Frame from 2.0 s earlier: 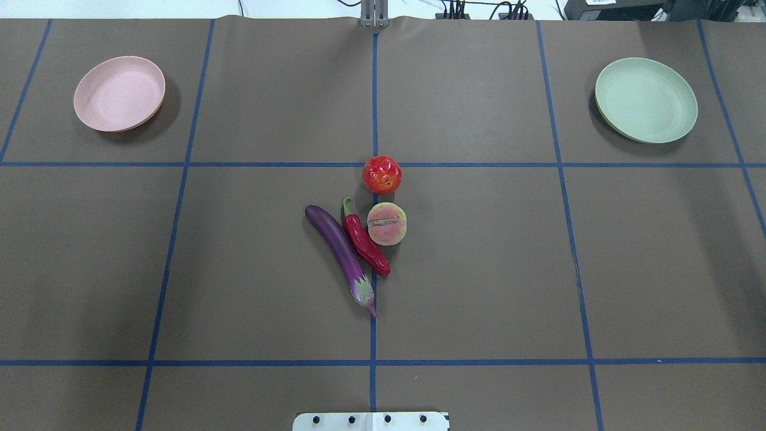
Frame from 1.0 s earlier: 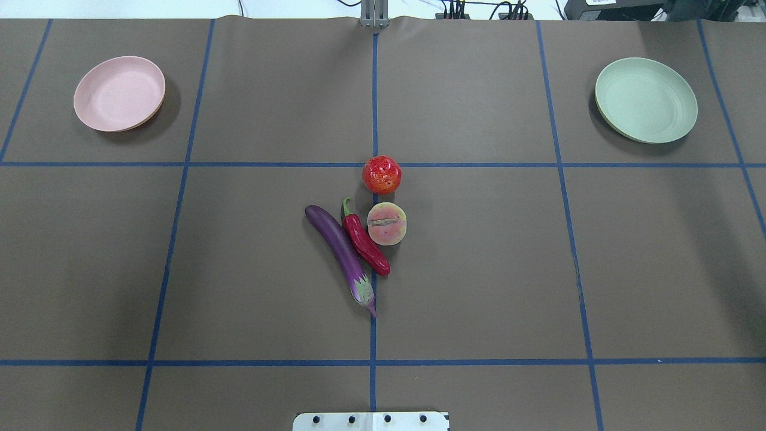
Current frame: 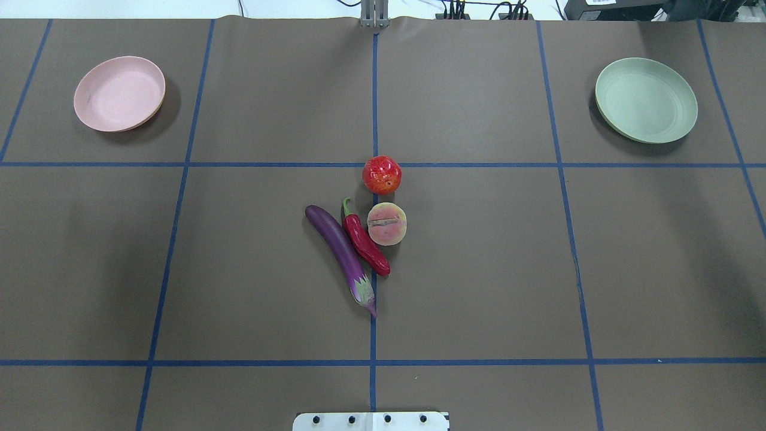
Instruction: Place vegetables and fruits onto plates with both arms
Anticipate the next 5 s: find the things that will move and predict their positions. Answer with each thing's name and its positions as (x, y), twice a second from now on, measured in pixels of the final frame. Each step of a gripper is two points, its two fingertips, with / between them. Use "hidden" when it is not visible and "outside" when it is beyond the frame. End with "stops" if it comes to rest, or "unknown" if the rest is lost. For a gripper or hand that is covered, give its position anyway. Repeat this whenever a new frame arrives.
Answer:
red pomegranate: (382, 175) (382, 175) (382, 175) (382, 175) (382, 175) (384, 175) (390, 166) (485, 112) (592, 53) (652, 66) (653, 81)
robot's right gripper: outside (671, 98)/(713, 91) (511, 115)/(556, 113) (403, 135)/(447, 135) (358, 157)/(401, 155) (363, 176)/(404, 170) (371, 172)/(408, 165) (416, 99)/(455, 94) (566, 51)/(601, 42) (644, 80)/(673, 70) (654, 93)/(683, 83)

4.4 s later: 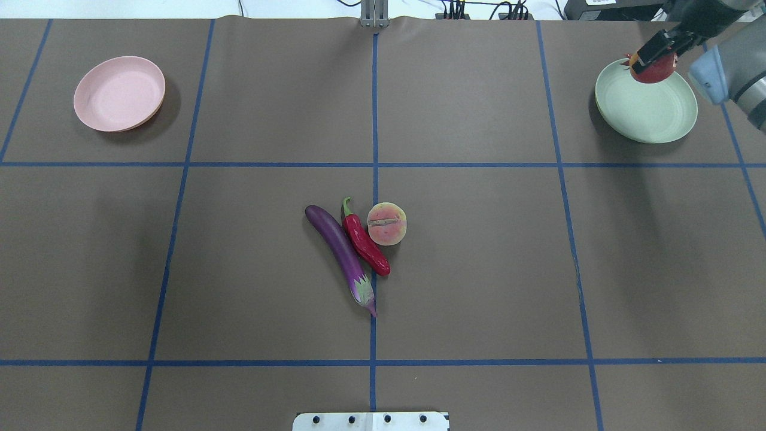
red pomegranate: (652, 63) (653, 78) (653, 93) (652, 103) (648, 97) stops
robot's right gripper: (636, 72)/(666, 62) (655, 93)/(684, 83) (640, 75)/(675, 67) (585, 58)/(624, 58) (471, 99)/(517, 103) (399, 160)/(445, 165) (382, 208)/(427, 211) (371, 219)/(416, 222) (364, 212)/(409, 215) (368, 213)/(412, 216) (369, 218)/(412, 220)

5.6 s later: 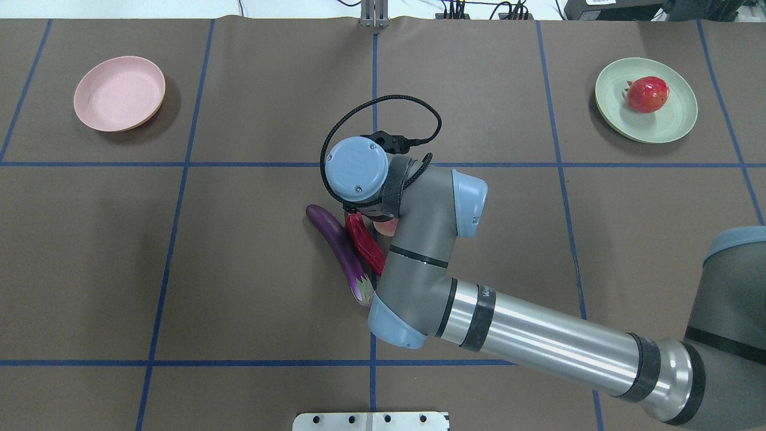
red pomegranate: (646, 95) (646, 95) (649, 94) (651, 93) (657, 88) (663, 81) (668, 77) stops
pink peach: (389, 215) (447, 133) (531, 113) (617, 93) (624, 94) (628, 96) stops
robot's left gripper: outside outside outside outside/(10, 79) outside/(15, 78) (18, 86)/(60, 86) (124, 121)/(168, 111) (226, 176)/(270, 160) (284, 234)/(327, 215) (297, 247)/(340, 229) (301, 247)/(343, 229)
robot's right gripper: (375, 210)/(412, 211) (425, 137)/(464, 135) (532, 96)/(568, 88) (595, 96)/(627, 86) (617, 98)/(649, 88) (611, 91)/(649, 82) stops

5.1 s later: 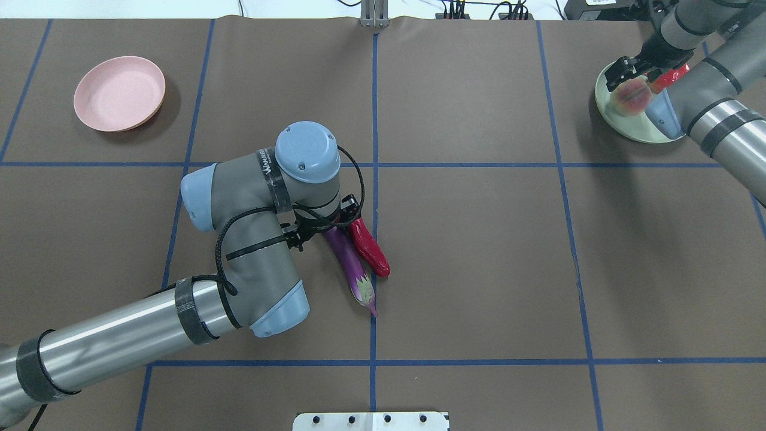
purple eggplant: (342, 255) (340, 259) (337, 263) (321, 242) (295, 207) (188, 113) (126, 95) (101, 92) (121, 95) stops
robot's left gripper: (302, 247)/(343, 230) (306, 251)/(344, 235) (315, 250)/(339, 241) (317, 240)/(334, 233) (272, 175)/(291, 172) (171, 84)/(191, 85) (104, 63)/(122, 66) (97, 75)/(116, 78) (103, 55)/(146, 60) (179, 83)/(223, 80) (275, 159)/(317, 147)
robot's right gripper: (609, 89)/(647, 80) (609, 89)/(647, 81) (610, 90)/(647, 81) (609, 89)/(647, 80) (608, 88)/(645, 79) (604, 84)/(642, 75) (600, 71)/(642, 62) (619, 71)/(663, 63) (626, 72)/(670, 65) (632, 76)/(676, 69) (636, 79)/(680, 71)

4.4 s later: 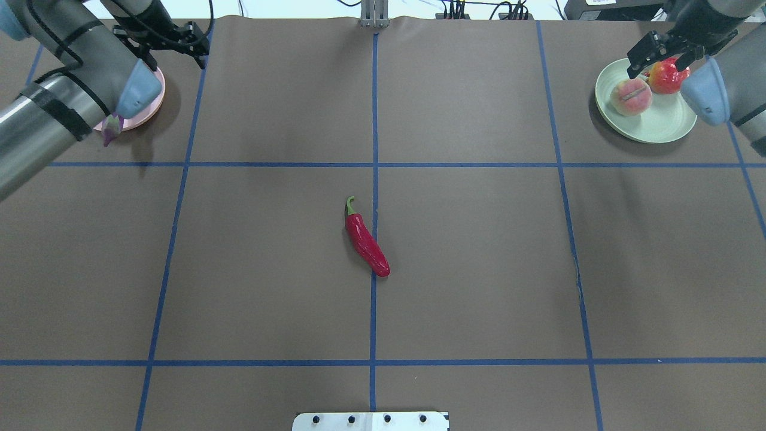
red chili pepper: (365, 241) (365, 241) (365, 241) (365, 241) (364, 242) (343, 198) (255, 119) (174, 77) (146, 78) (141, 88) (141, 87)
robot's left gripper: (159, 71)/(203, 70) (261, 146)/(304, 135) (321, 212)/(362, 195) (342, 258)/(383, 243) (356, 259)/(373, 254) (338, 216)/(354, 212) (252, 131)/(269, 131) (164, 84)/(180, 86) (132, 81)/(148, 83) (101, 78)/(138, 83) (66, 75)/(111, 79)
robot's right gripper: (630, 75)/(675, 68) (635, 78)/(679, 70) (637, 80)/(680, 72) (636, 80)/(680, 72) (636, 81)/(680, 73) (636, 81)/(680, 73) (637, 81)/(680, 73) (637, 81)/(681, 73) (636, 80)/(680, 72) (639, 77)/(683, 69) (691, 65)/(741, 58)

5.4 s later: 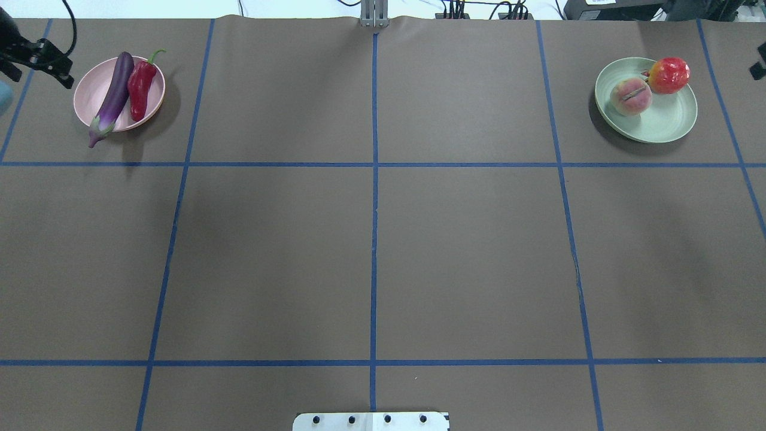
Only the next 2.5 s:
robot's left gripper: outside/(43, 91) outside outside outside outside outside

